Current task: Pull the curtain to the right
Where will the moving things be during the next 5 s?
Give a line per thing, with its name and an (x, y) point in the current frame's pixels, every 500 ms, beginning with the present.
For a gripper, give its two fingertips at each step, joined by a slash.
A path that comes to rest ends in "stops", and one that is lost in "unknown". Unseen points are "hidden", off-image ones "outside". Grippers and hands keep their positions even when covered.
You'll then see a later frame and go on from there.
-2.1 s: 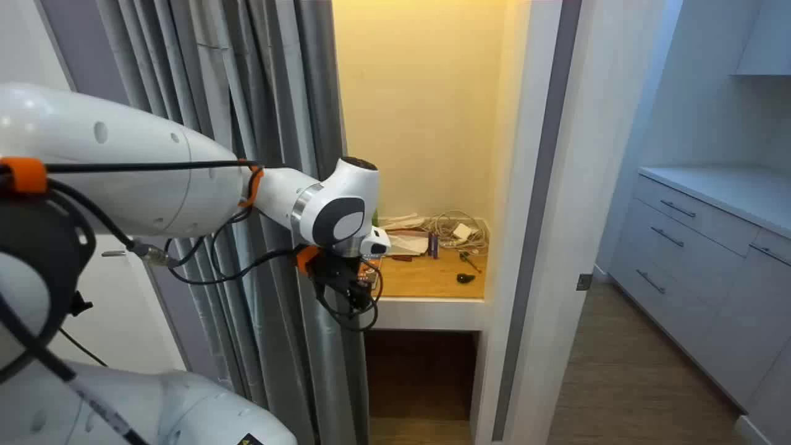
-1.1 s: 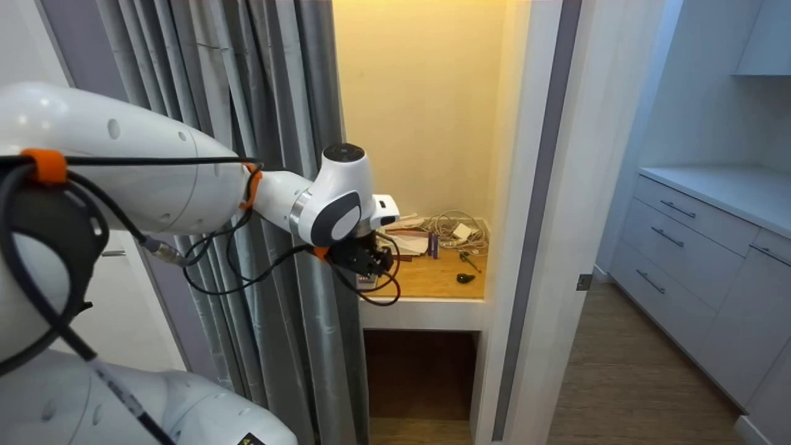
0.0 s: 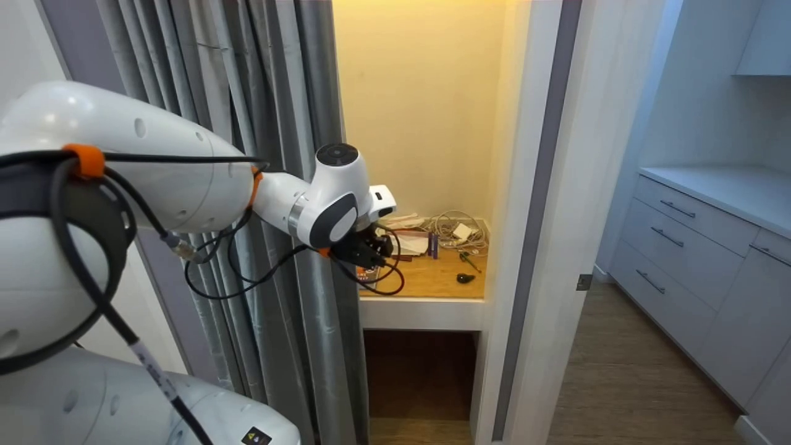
grey curtain: (255, 213) (255, 213) (255, 213) (255, 213) (259, 213) (263, 213) (274, 214) (285, 215) (290, 216) (296, 216) (307, 217)
gripper: (382, 259)/(351, 250) (375, 248)/(344, 242) (373, 238)/(341, 232) (378, 234)/(351, 230) (374, 231)/(363, 230) (370, 226)/(369, 226) (401, 227)/(401, 227) (430, 226)/(429, 226) (440, 227)/(440, 227) (440, 227)/(440, 227) (473, 225)/(472, 225)

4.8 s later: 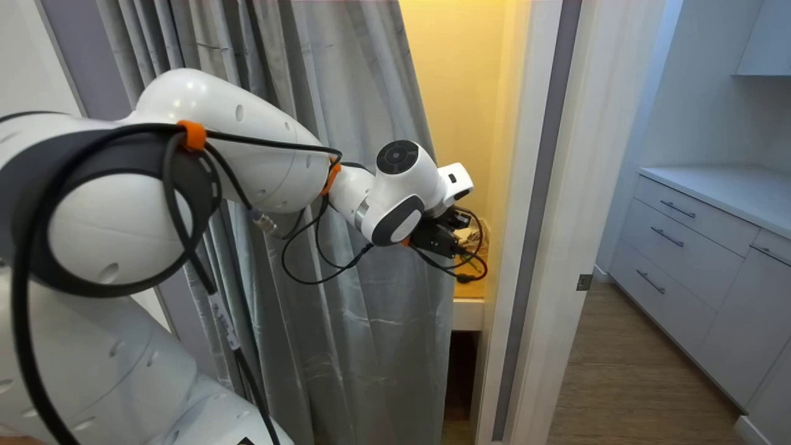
grey curtain: (299, 216) (320, 217) (329, 218) (338, 218) (346, 218) (351, 218) (355, 218) (359, 218) (356, 218) (336, 217) (308, 213)
gripper: (453, 228)/(453, 228) (500, 220)/(500, 220) (528, 217)/(528, 216) (547, 221)/(546, 221) (557, 225)/(557, 224) (559, 227)/(559, 227) (567, 230)/(567, 230) (577, 233)/(577, 233) (576, 237)/(577, 236) (568, 299)/(574, 283) (565, 308)/(563, 279)

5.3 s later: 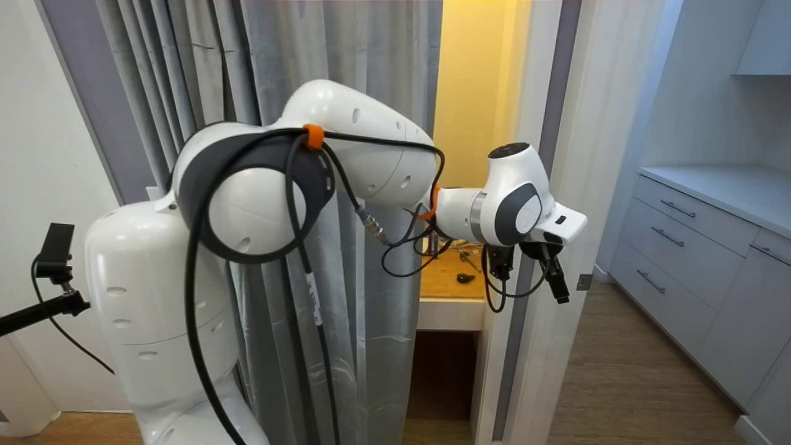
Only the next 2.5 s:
grey curtain: (293, 211) (301, 213) (304, 213) stops
gripper: (565, 301)/(554, 272) (566, 286)/(541, 263) (553, 266)/(519, 248) (529, 263)/(491, 250) (511, 250)/(470, 242) (493, 239)/(452, 233)

